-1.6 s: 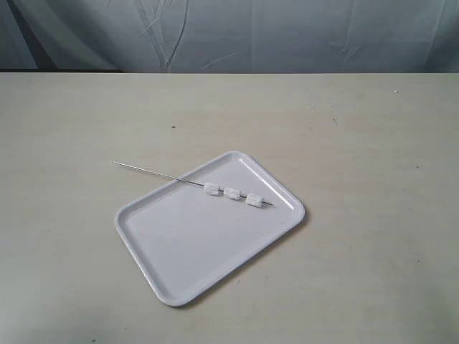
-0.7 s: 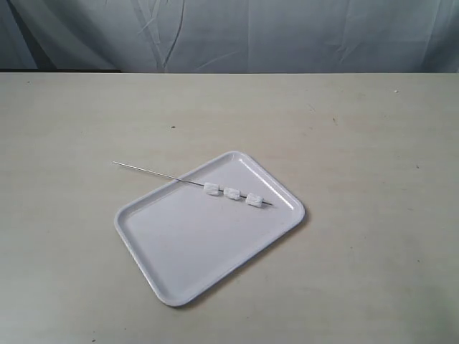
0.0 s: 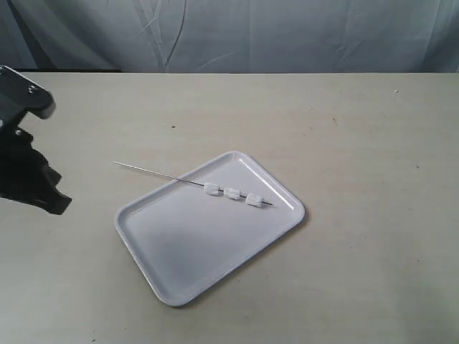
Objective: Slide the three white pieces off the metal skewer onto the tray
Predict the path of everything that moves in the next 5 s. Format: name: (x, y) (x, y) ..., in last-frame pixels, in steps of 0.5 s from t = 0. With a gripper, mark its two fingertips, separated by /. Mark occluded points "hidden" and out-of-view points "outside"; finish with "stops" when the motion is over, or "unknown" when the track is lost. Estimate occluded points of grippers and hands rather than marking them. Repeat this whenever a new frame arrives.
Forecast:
metal skewer: (193, 183) (193, 183) (193, 183) (193, 183) (193, 182) (195, 143) (161, 121) (119, 144) (132, 227) (140, 240) (149, 262)
white piece: (254, 200) (254, 200) (254, 200) (254, 200) (255, 194) (263, 126) (235, 61) (189, 45) (173, 134) (159, 148) (170, 175)
white piece: (232, 193) (232, 193) (232, 193) (232, 193) (233, 189) (244, 130) (217, 75) (172, 68) (163, 156) (154, 173) (165, 198)
white piece: (212, 188) (212, 188) (212, 188) (212, 188) (213, 186) (223, 136) (199, 90) (158, 90) (156, 174) (150, 193) (160, 219)
robot's left gripper: (57, 181)/(57, 181) (140, 135)/(142, 159) (156, 148)/(152, 170) (160, 162)/(154, 182) (155, 180)/(152, 187) (152, 175)/(152, 176) (171, 98)/(172, 99) (104, 193)/(105, 193) (135, 260)/(136, 260) (140, 277)/(141, 276) outside
robot's right gripper: outside outside outside outside outside outside outside outside (295, 146)/(322, 151) (210, 166)/(226, 177) (191, 187)/(209, 200)

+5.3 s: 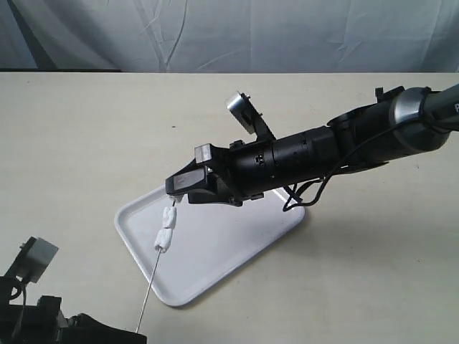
metal skewer: (152, 279) (154, 265) (156, 268) (158, 280) (161, 293) (147, 294) (146, 286) (151, 273) (148, 267) (149, 270) (150, 286)
white piece: (176, 194) (178, 181) (179, 186) (186, 177) (194, 168) (189, 199) hidden hidden hidden hidden hidden
white piece: (169, 218) (171, 206) (174, 210) (177, 225) (179, 239) (164, 239) (162, 230) (164, 224) (160, 219) (161, 220) (164, 222)
white piece: (164, 239) (165, 227) (169, 230) (171, 246) (172, 261) (158, 259) (156, 250) (159, 242) (156, 238) (158, 239) (161, 240)
robot's left gripper: outside (148, 334)/(149, 334) (150, 335)/(150, 335) (148, 334)/(149, 334) outside outside outside outside (146, 329)/(146, 329) (147, 331)/(148, 330) (151, 334)/(152, 334)
robot's right gripper: (167, 185)/(187, 195) (163, 186)/(182, 197) (164, 190)/(178, 198) (167, 192)/(175, 196) (180, 169)/(189, 173) (193, 194)/(217, 197) (163, 201)/(181, 208) (146, 217)/(163, 223) (148, 219)/(163, 223) (148, 221)/(163, 225) (150, 222)/(158, 224)

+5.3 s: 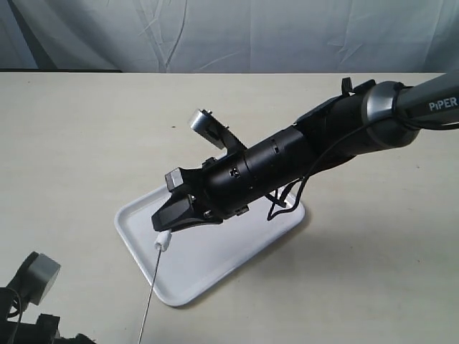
metal skewer: (151, 295) (156, 302) (162, 309) (167, 315) (159, 309) (159, 304) (170, 301) (146, 290) (151, 274) (160, 275) (169, 277)
white piece: hidden hidden hidden (188, 205) (188, 205) (183, 202) (172, 194) (174, 191) stops
white piece: (166, 224) (175, 224) (185, 225) (195, 225) (195, 225) (195, 225) (195, 225) (195, 225) (195, 225) (197, 226) (199, 227)
white piece: (163, 240) (180, 232) (197, 223) (214, 215) hidden hidden hidden (238, 187) stops
robot's left gripper: outside outside outside outside outside outside outside outside (148, 308)/(149, 308) (150, 307)/(161, 305) (153, 286)/(155, 286)
robot's right gripper: (156, 221)/(165, 223) (174, 204)/(183, 206) (210, 178)/(219, 180) (198, 178)/(221, 185) (191, 190)/(216, 201) (181, 199)/(199, 206) (182, 197)/(200, 203) (206, 145)/(225, 149) (231, 58)/(252, 52) (335, 26)/(346, 2) (427, 73)/(422, 31)

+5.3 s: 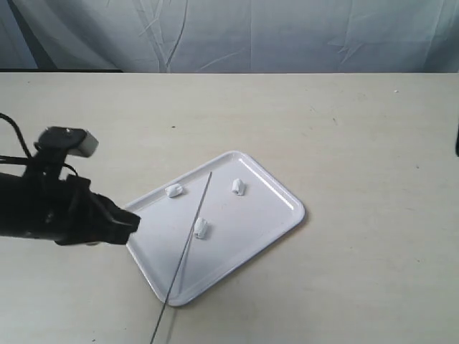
robot's left gripper: (139, 221)/(139, 221) (19, 154)/(20, 154) outside (16, 225)/(16, 225) outside outside outside outside outside outside outside
robot's right gripper: (450, 124)/(458, 78) (405, 142)/(427, 128) (403, 177)/(403, 177) (419, 159)/(419, 159) (439, 168)/(439, 168) outside outside outside stops

